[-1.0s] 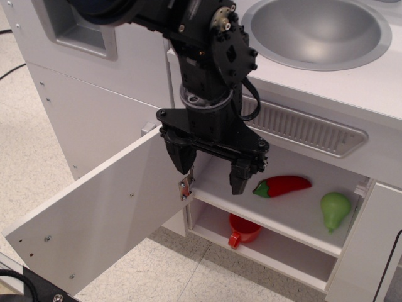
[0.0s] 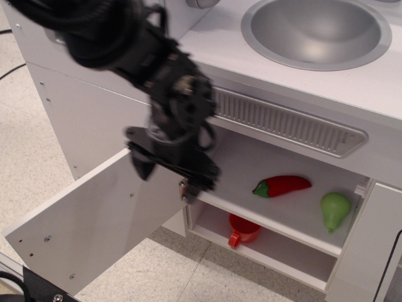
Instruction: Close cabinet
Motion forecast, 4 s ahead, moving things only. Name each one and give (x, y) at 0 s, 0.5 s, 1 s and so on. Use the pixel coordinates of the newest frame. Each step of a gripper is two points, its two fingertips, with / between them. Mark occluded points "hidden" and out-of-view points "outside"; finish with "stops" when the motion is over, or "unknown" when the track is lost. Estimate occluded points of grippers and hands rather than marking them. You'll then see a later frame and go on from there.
white cabinet door: (109, 212) (109, 212) (109, 212) (135, 225) (210, 238) (201, 239) (199, 240) (224, 232) (267, 194)
black robot gripper: (144, 180)/(190, 202) (94, 152)/(135, 176) (98, 161)/(136, 185) (121, 173)/(167, 196) (182, 182)/(229, 198) (146, 189)/(188, 212) (124, 223)/(159, 254) (157, 224)/(196, 247) (219, 209)/(261, 226)

